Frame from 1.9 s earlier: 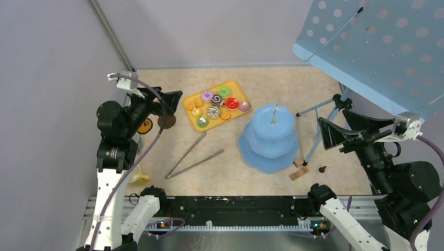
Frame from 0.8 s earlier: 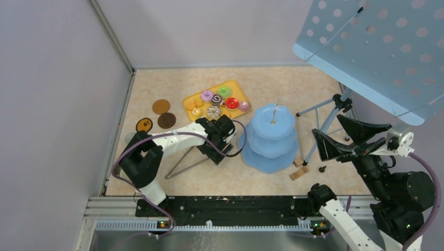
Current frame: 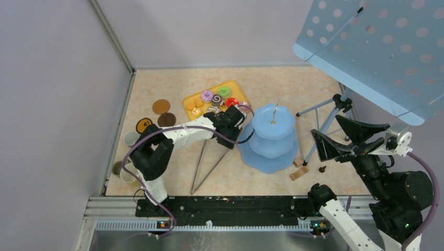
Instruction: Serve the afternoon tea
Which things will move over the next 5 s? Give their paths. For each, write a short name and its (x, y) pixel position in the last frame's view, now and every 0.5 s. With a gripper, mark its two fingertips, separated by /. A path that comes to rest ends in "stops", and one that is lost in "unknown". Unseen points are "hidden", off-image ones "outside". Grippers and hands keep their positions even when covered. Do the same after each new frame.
metal tongs: (207, 165) (207, 165) (207, 165) (209, 164) (216, 162) (217, 160) (218, 159) (217, 153) (211, 139) (206, 125) (203, 118)
robot's left gripper: (228, 146)/(233, 148) (202, 141)/(220, 147) (193, 167)/(211, 168) (201, 165)/(218, 168) (208, 160)/(224, 165) (208, 157)/(226, 163) (213, 160)/(229, 163) (209, 158)/(220, 161) (197, 128)/(208, 130) (200, 115)/(209, 118) (199, 115)/(209, 118)
robot's right gripper: (314, 129)/(336, 115) (307, 128)/(329, 115) (302, 128)/(323, 113) (300, 128)/(320, 114) stops

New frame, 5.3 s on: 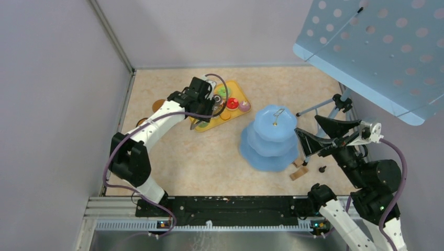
metal tongs: (203, 119) (203, 119) (204, 119) (204, 119) (204, 119) (211, 132) (221, 144) (226, 144) (233, 144) (239, 144) (240, 143)
white striped donut: (214, 112) (214, 112) (214, 112) (214, 112) (214, 111) (227, 119) (239, 127) (242, 130) hidden hidden hidden
robot's left gripper: (199, 116)/(209, 119) (199, 116)/(209, 119) (198, 119)/(209, 123) (199, 119)/(210, 122) (200, 119)/(208, 122) (203, 115)/(210, 119) (211, 148)/(217, 153) (222, 147)/(228, 152) (231, 146)/(236, 150) (245, 142)/(249, 147) (244, 140)/(251, 147)

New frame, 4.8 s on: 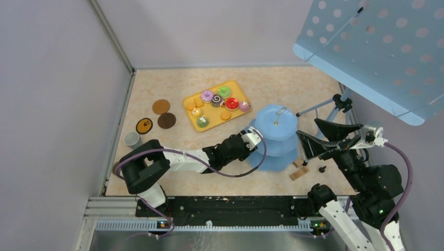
metal tongs: (242, 144) (237, 143) (231, 142) (227, 133) (224, 119) (222, 111) (224, 113) (224, 113) (223, 114) (222, 112) (215, 125)
red donut: (232, 103) (232, 103) (232, 103) (232, 103) (232, 103) (232, 103) (232, 103) (232, 103) (232, 103) hidden (230, 113)
robot's left gripper: (245, 141)/(251, 148) (244, 138)/(251, 147) (237, 140)/(245, 149) (212, 141)/(222, 146) (203, 106)/(214, 108) (219, 108)/(228, 110) (219, 111)/(230, 113) (217, 110)/(229, 112) (218, 113)/(229, 115) (218, 110)/(226, 112) (210, 118)/(217, 122)
robot's right gripper: (299, 130)/(316, 119) (299, 130)/(316, 119) (298, 130)/(314, 119) (294, 130)/(311, 119) (290, 125)/(308, 115) stops

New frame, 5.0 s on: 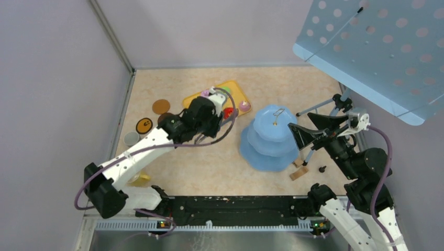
metal tongs: (214, 127) (218, 147) (228, 147) (235, 143) (237, 142) (237, 142) (234, 142) (225, 143) (214, 112) (215, 99) (217, 101)
red donut: (230, 113) (234, 135) (241, 135) hidden hidden hidden hidden hidden hidden hidden hidden
robot's left gripper: (212, 124)/(219, 128) (215, 146)/(221, 150) (228, 144)/(234, 149) (237, 140)/(242, 145) (237, 140)/(243, 145) (235, 139)/(243, 146) (232, 136)/(242, 144) (220, 139)/(229, 146) (196, 104)/(208, 106) (209, 95)/(221, 96) (211, 98)/(224, 100)

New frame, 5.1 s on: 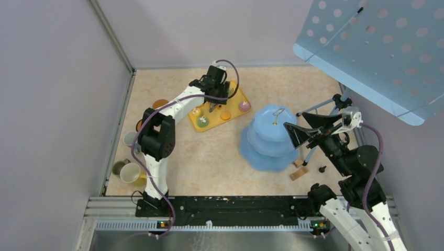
metal tongs: (218, 101) (217, 101) (206, 105) (218, 151) (232, 159) (248, 163) (253, 166) (245, 167) (237, 169) (229, 161) (220, 136)
green donut: (224, 92) (224, 92) (217, 92) (236, 142) (251, 152) (268, 156) (278, 157) stops
robot's left gripper: (211, 99)/(224, 101) (214, 99)/(222, 100) (202, 103)/(210, 105) (215, 150)/(222, 155) (231, 160)/(237, 167) (246, 163)/(251, 169) (256, 161)/(262, 167) (257, 159)/(265, 168) (246, 160)/(254, 170) (216, 156)/(224, 163) (193, 102)/(206, 103)

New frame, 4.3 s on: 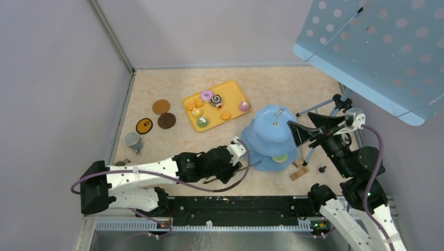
metal tongs: (232, 170) (223, 146) (214, 121) (205, 97) (205, 99) (206, 102) (204, 103) (196, 102) (219, 145) (231, 166) (241, 165)
purple donut: (207, 96) (207, 96) (207, 96) (207, 96) hidden hidden hidden hidden (234, 132) (249, 155) (259, 157)
robot's left gripper: (227, 164)/(234, 173) (198, 127)/(210, 130) (195, 90)/(208, 90) (197, 95)/(211, 92) (201, 102)/(213, 99) (201, 102)/(211, 100) (202, 102)/(210, 101) (188, 98)/(197, 99) (213, 142)/(220, 147) (229, 162)/(235, 168) (238, 160)/(245, 168)

